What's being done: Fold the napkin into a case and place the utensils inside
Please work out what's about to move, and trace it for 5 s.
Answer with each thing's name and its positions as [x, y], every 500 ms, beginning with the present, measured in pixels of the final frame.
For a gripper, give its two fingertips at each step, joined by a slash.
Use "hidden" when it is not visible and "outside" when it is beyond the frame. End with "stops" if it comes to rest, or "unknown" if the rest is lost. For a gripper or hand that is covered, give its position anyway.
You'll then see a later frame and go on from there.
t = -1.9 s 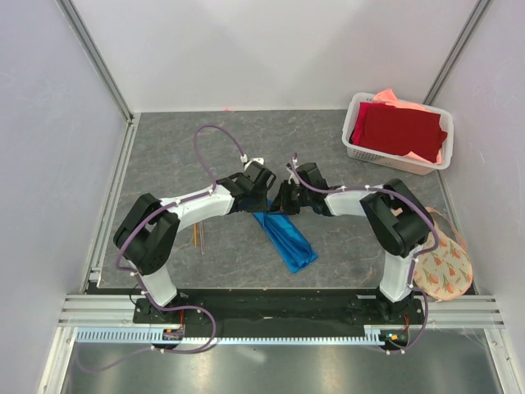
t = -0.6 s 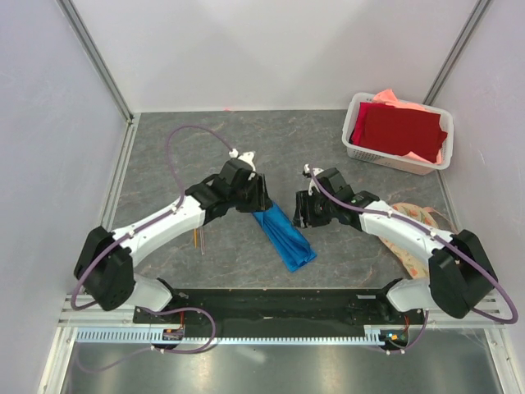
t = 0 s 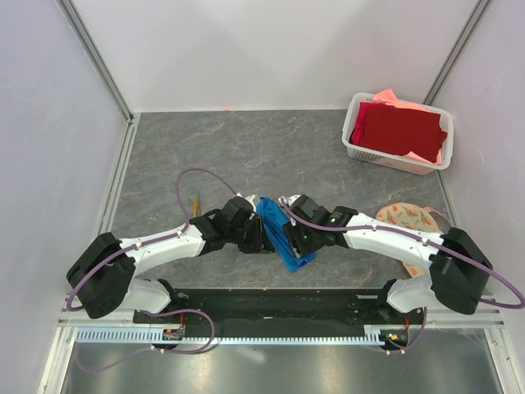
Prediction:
robot's left gripper: [270, 250]/[274, 249] [273, 252]/[276, 251] [274, 252]/[276, 252] [276, 250]/[277, 249] [277, 249]/[278, 249] [280, 250]/[280, 250] [281, 250]/[281, 250] [282, 252]/[282, 252] [282, 254]/[282, 254] stops
robot's right gripper: [293, 254]/[304, 249] [288, 256]/[299, 249] [290, 255]/[298, 250] [291, 256]/[298, 252] [295, 254]/[297, 254] [298, 254]/[298, 254] [295, 258]/[295, 258] [293, 261]/[293, 261] [287, 263]/[287, 263] [283, 260]/[291, 257] [284, 245]/[294, 241]

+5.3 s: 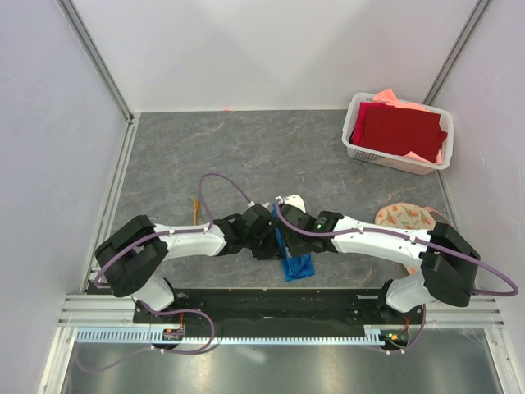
blue napkin: [292, 241] [292, 241] [291, 241] [289, 241] [288, 241] [287, 241] [284, 239] [275, 240] [237, 239] [246, 242] [261, 242]
robot's left gripper: [284, 257]/[284, 257] [285, 258]/[285, 258] [286, 261]/[286, 261] [280, 257]/[280, 257] [254, 247]/[254, 247] [246, 252]/[247, 251] [245, 252]/[245, 251] [241, 250]/[242, 250] [228, 238]/[229, 238] [223, 237]/[223, 237] [239, 239]/[239, 239]
robot's right gripper: [290, 251]/[299, 247] [298, 254]/[299, 254] [291, 253]/[291, 253] [285, 254]/[289, 252] [279, 252]/[290, 249] [273, 255]/[286, 250] [271, 254]/[281, 250] [269, 251]/[269, 251] [241, 239]/[241, 239] [253, 251]/[253, 251] [272, 249]/[273, 249]

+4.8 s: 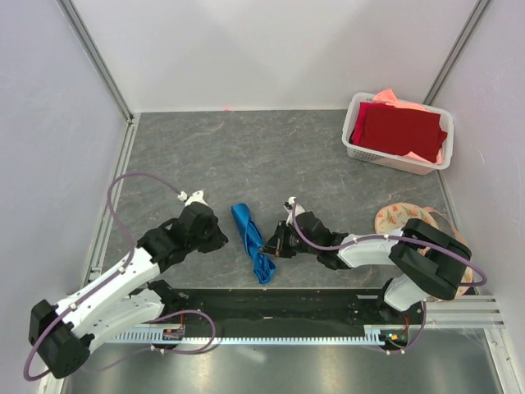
blue napkin: [253, 244] [269, 241] [272, 240] [274, 237] [274, 231] [274, 231] [302, 210] [312, 202] [316, 198] stops
pink-handled knife: hidden [201, 223] [201, 223] [201, 223] [201, 223] [201, 223] [201, 223] [201, 223] [201, 223] [203, 223] [215, 220]
robot's left gripper: [226, 239]/[226, 239] [254, 230]/[254, 230] [268, 219]/[268, 219] [265, 210]/[265, 210] [248, 190]/[253, 188] [201, 209]/[213, 203] [199, 222]/[208, 218] [198, 233]/[206, 229] [197, 237]/[207, 232] [201, 237]/[210, 232] [222, 231]/[222, 231]
robot's right gripper: [260, 250]/[260, 250] [284, 245]/[294, 246] [282, 258]/[288, 257] [293, 253]/[296, 253] [264, 251]/[276, 247] [239, 249]/[258, 248] [265, 211]/[285, 213] [276, 211]/[295, 206] [299, 227]/[316, 226] [308, 214]/[327, 214] [297, 216]/[320, 214]

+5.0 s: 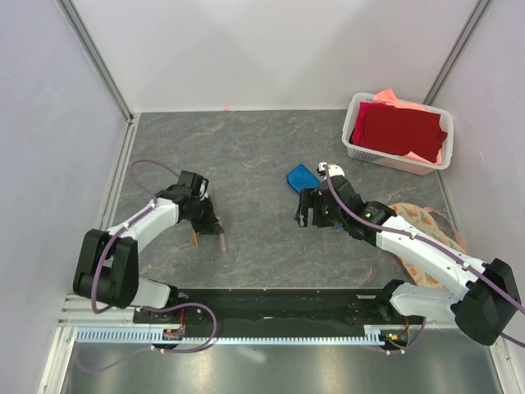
pink-handled knife: [216, 220] [273, 240] [290, 246] [294, 245] [294, 241] [287, 241] [292, 239] [301, 234] [305, 238] [305, 241] hidden
robot's left gripper: [222, 231]/[222, 231] [277, 250]/[277, 250] [289, 256]/[289, 256] [274, 252]/[289, 257] [284, 263]/[285, 264] [269, 265]/[270, 266] [273, 265]/[273, 265] [288, 249]/[288, 249] [290, 258]/[290, 258] [289, 259]/[290, 259] [280, 239]/[289, 241]
robot's right gripper: [297, 216]/[319, 214] [291, 217]/[311, 220] [291, 223]/[302, 229] [297, 224]/[299, 226] [293, 217]/[308, 228] [324, 213]/[349, 201] [332, 227]/[343, 195] [326, 242]/[329, 213] [325, 236]/[324, 214] [320, 232]/[318, 222] [325, 227]/[325, 220]

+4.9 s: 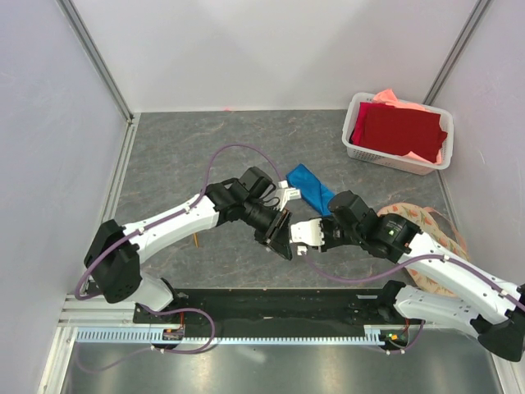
blue napkin: [318, 196] [322, 192] [324, 186] [325, 184] [327, 184] [331, 186] [329, 187] [329, 187] [327, 188] [320, 192] [309, 199]
pink-handled knife: hidden hidden hidden [350, 214] [351, 213] [351, 214] [351, 215] [349, 217] [347, 221] [346, 219] [348, 198]
robot's left gripper: [288, 256]/[291, 257] [273, 185]/[278, 183] [290, 190]/[295, 188] [283, 194]/[288, 192] [306, 192]/[311, 191] [316, 182]/[321, 183] [313, 168]/[317, 168] [309, 173]/[311, 172] [304, 182]/[306, 182] [296, 191]/[298, 191] [278, 212]/[280, 211]
robot's right gripper: [321, 230]/[320, 223] [345, 217]/[345, 217] [339, 215]/[346, 206] [330, 207]/[358, 209] [358, 218]/[374, 237] [363, 218]/[372, 239] [364, 215]/[371, 234] [364, 216]/[367, 230] [365, 225]/[366, 228] [360, 221]/[362, 225] [367, 183]/[369, 186]

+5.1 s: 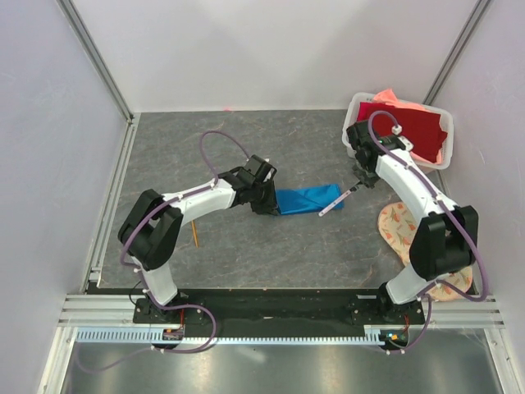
blue napkin: [306, 200] [304, 200] [293, 206] [287, 213] [286, 215] [285, 216] [285, 218] [283, 222] [282, 224] stops
pink-handled knife: [348, 193] [339, 178] [327, 174] [314, 181] [310, 185] [307, 192] [306, 203] [302, 211] [301, 213] [301, 213] [295, 215]
robot's left gripper: [277, 213]/[279, 212] [280, 198]/[283, 197] [266, 209]/[268, 208] [258, 227]/[259, 226] [258, 228]/[260, 227] [259, 232]/[261, 231] [261, 234]/[263, 233] [262, 236]/[264, 235] [260, 224]/[261, 223] [254, 238]/[255, 238] [253, 243]/[253, 243]
robot's right gripper: [365, 180]/[367, 183] [355, 165]/[358, 167] [344, 159]/[346, 161] [329, 166]/[332, 168] [328, 170]/[331, 173] [321, 181]/[324, 183] [316, 196]/[318, 198] [309, 206]/[312, 209] [309, 208]/[311, 210] [308, 208]/[310, 210] [301, 212]/[304, 214]

